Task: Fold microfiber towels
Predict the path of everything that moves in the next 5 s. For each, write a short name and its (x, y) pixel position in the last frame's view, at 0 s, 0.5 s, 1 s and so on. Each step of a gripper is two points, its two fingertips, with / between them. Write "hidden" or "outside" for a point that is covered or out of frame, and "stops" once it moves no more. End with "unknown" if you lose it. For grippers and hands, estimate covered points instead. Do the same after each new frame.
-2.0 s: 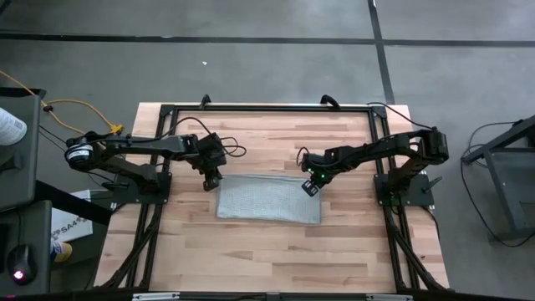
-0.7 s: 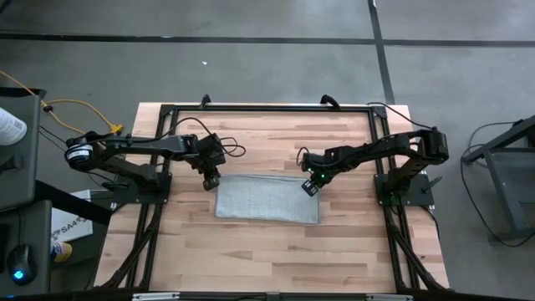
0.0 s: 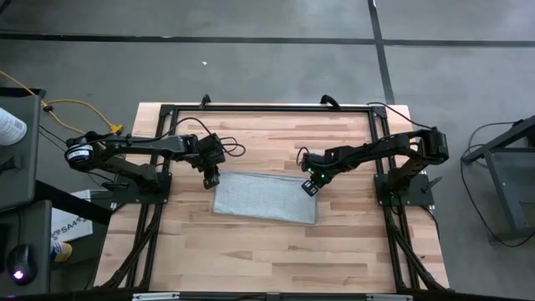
robot's left gripper: (218, 170)/(220, 176) (218, 169)/(220, 175) (218, 169)/(220, 175) (221, 165)/(223, 172) (224, 162)/(226, 169) (224, 162)/(226, 169) (222, 166)/(224, 172) (224, 184)/(224, 191) stops
robot's right gripper: (315, 183)/(315, 183) (312, 181)/(312, 181) (310, 180)/(310, 180) (308, 182)/(312, 177) (308, 178)/(313, 173) (308, 167)/(312, 162) (309, 172)/(313, 168) (309, 180)/(312, 177) stops

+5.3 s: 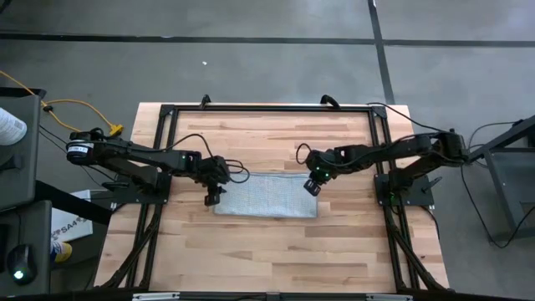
robot's left gripper: (226, 184)/(226, 192) (226, 178)/(227, 186) (226, 176)/(227, 184) (224, 171)/(225, 183) (223, 169)/(224, 180) (221, 168)/(223, 177) (222, 169)/(224, 178) (222, 170)/(224, 179) (222, 171)/(224, 180) (221, 167)/(223, 177) (223, 164)/(224, 173)

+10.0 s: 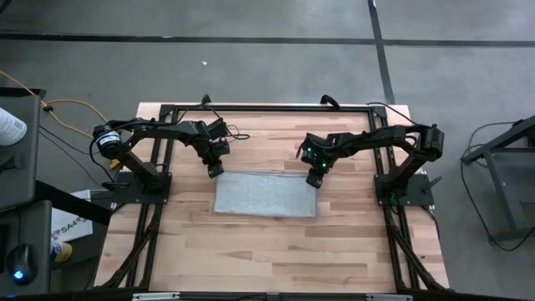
light blue microfiber towel: (266, 194) (266, 193) (265, 192) (265, 194) (265, 200) (266, 204) (267, 206) (267, 208) stops
robot's left gripper: (221, 173)/(221, 173) (220, 171)/(220, 171) (221, 172)/(221, 172) (221, 179)/(221, 179) (220, 188)/(220, 188) (220, 196)/(220, 196) (219, 200)/(219, 200) (219, 202)/(219, 202) (217, 209)/(217, 209) stops
robot's right gripper: (310, 179)/(310, 178) (310, 177)/(310, 177) (310, 176)/(310, 176) (310, 186)/(310, 186) (310, 193)/(310, 193) (312, 199)/(312, 199) (316, 203)/(316, 203) (318, 206)/(318, 206) (317, 214)/(317, 214) (316, 218)/(316, 218) (316, 221)/(316, 220)

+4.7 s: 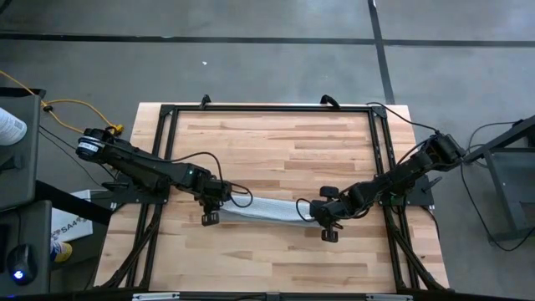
robot's left gripper: (218, 210)/(218, 210) (222, 210)/(222, 211) (222, 207)/(222, 214) (222, 207)/(222, 214) (221, 206)/(221, 214) (222, 206)/(221, 214) (222, 205)/(222, 212) (223, 202)/(222, 209) (222, 205)/(222, 206) (223, 202)/(223, 202) (224, 200)/(224, 200)
robot's right gripper: (317, 220)/(317, 220) (315, 221)/(315, 220) (317, 225)/(317, 224) (316, 228)/(315, 227) (315, 232)/(315, 224) (314, 230)/(315, 221) (313, 226)/(314, 218) (311, 222)/(313, 214) (311, 217)/(312, 216) (310, 214)/(310, 214) (312, 213)/(312, 213)

